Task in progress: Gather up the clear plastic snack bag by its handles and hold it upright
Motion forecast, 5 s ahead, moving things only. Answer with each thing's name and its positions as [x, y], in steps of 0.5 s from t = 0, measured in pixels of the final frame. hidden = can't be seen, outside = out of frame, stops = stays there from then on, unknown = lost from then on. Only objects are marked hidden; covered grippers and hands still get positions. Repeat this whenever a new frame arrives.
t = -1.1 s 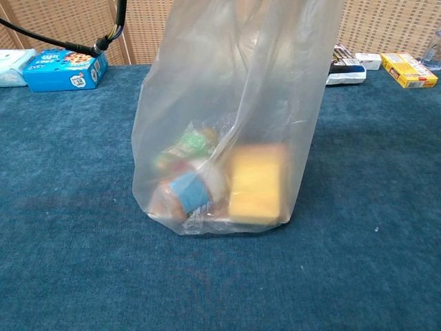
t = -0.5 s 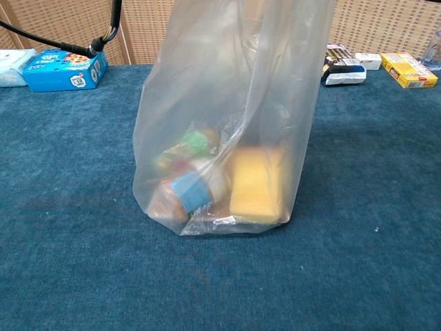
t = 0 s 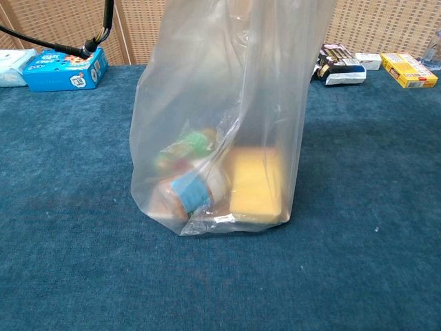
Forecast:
clear plastic snack bag: [226, 116] [226, 116] [224, 116] [223, 116] [226, 116] [233, 118] [239, 117] [239, 111] [227, 113] [219, 113] [216, 114]
yellow sponge: [256, 185] [256, 185] [256, 185] [256, 185] [256, 185] [257, 186] [255, 184] [254, 181] [251, 178] [249, 176] [252, 178]

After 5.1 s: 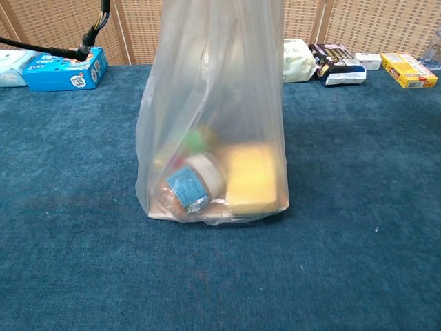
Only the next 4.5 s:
clear plastic snack bag: [216, 114] [229, 118] [234, 120] [231, 116] [222, 114] [214, 110] [216, 106] [223, 103] [225, 100] [236, 94]
yellow sponge: [252, 179] [256, 183] [257, 184] [256, 184] [253, 179] [248, 173] [251, 167] [256, 159] [257, 156] [263, 147]
jar with blue label and white lid: [192, 186] [194, 188] [194, 190] [194, 189] [192, 188] [188, 185] [192, 179] [198, 171] [199, 169] [207, 157]
green snack package: [185, 148] [187, 149] [187, 149] [187, 149] [185, 148] [182, 146] [187, 140] [194, 133] [197, 130] [206, 120]

